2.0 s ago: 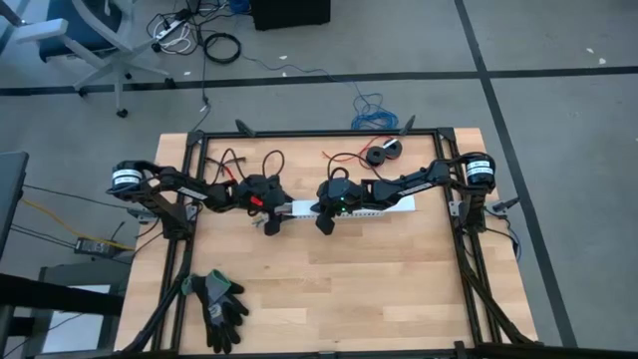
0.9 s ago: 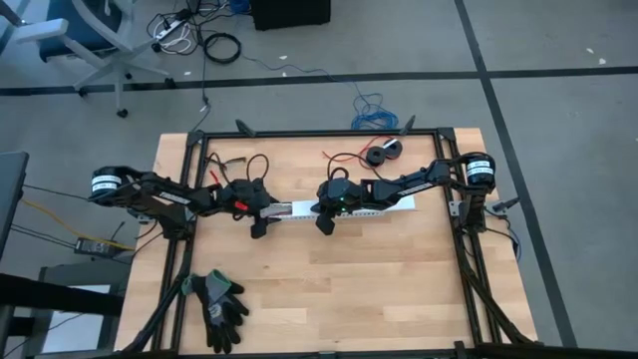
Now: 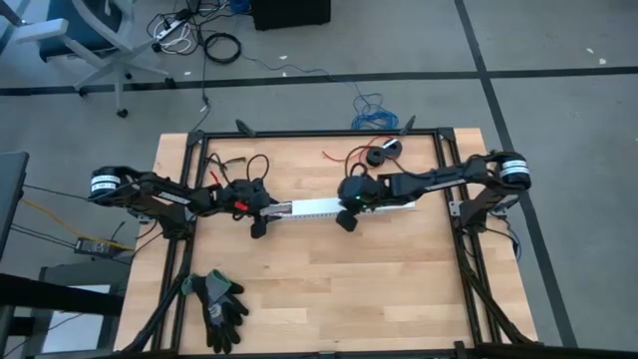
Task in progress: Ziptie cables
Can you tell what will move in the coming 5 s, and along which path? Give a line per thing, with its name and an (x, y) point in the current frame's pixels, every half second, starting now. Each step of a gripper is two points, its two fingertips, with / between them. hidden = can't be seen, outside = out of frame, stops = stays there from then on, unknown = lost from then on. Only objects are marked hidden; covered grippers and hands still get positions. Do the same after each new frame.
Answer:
robot's right gripper: (336, 204)/(336, 204) (324, 210)/(324, 210) (309, 209)/(309, 209) (309, 214)/(309, 214) (310, 214)/(310, 214) (310, 214)/(310, 214) (310, 213)/(310, 213) (310, 213)/(310, 213) (310, 212)/(310, 212) (335, 208)/(335, 208) (307, 210)/(307, 210)

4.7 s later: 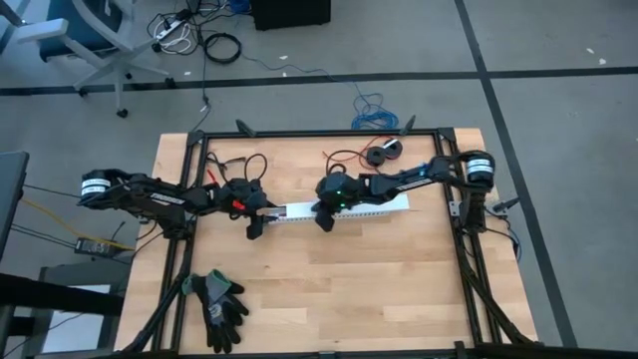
robot's left gripper: (277, 209)/(278, 220) (280, 207)/(280, 218) (282, 203)/(283, 218) (283, 206)/(284, 219) (283, 207)/(283, 219) (282, 207)/(283, 219) (284, 205)/(285, 217) (281, 196)/(282, 209) (268, 205)/(270, 216) (272, 211)/(272, 224) (275, 210)/(275, 225)
robot's right gripper: (317, 212)/(317, 212) (308, 210)/(308, 210) (307, 211)/(307, 211) (307, 211)/(307, 211) (318, 207)/(318, 207) (312, 215)/(312, 215) (299, 214)/(299, 214) stops

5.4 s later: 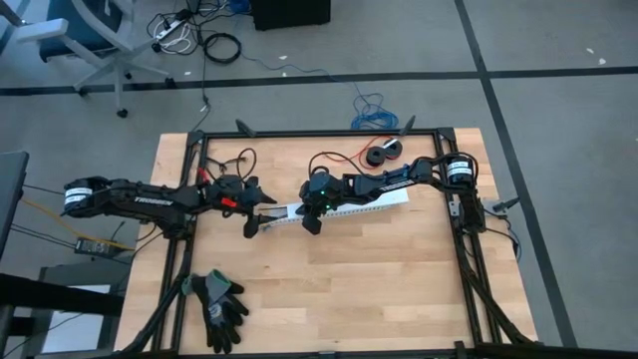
robot's right gripper: (300, 215)/(300, 215) (300, 216)/(300, 216) (300, 216)/(300, 216) (300, 216)/(300, 216) (300, 216)/(300, 216) (300, 216)/(300, 216) (301, 213)/(301, 213) (332, 207)/(332, 207) (303, 214)/(303, 214) stops

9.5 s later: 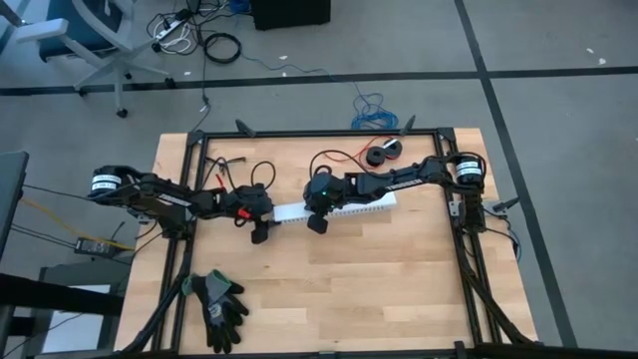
robot's left gripper: (280, 210)/(281, 223) (281, 210)/(281, 228) (277, 205)/(279, 223) (261, 187)/(265, 206) (252, 189)/(257, 207) (250, 192)/(253, 210) (249, 192)/(251, 211) (247, 190)/(250, 209) (247, 187)/(251, 206) (248, 189)/(252, 208) (252, 204)/(250, 224)
robot's right gripper: (304, 208)/(304, 208) (304, 209)/(304, 209) (307, 210)/(307, 210) (322, 207)/(322, 207) (351, 208)/(351, 208) (371, 205)/(371, 205) (379, 204)/(379, 204) (386, 196)/(386, 196) (396, 198)/(396, 198) (390, 207)/(390, 207) (390, 207)/(390, 207)

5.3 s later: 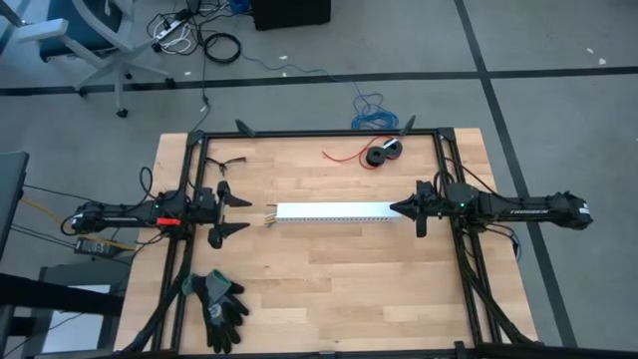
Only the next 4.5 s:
robot's left gripper: (252, 206)/(249, 226) (251, 203)/(251, 220) (251, 208)/(251, 209) stops

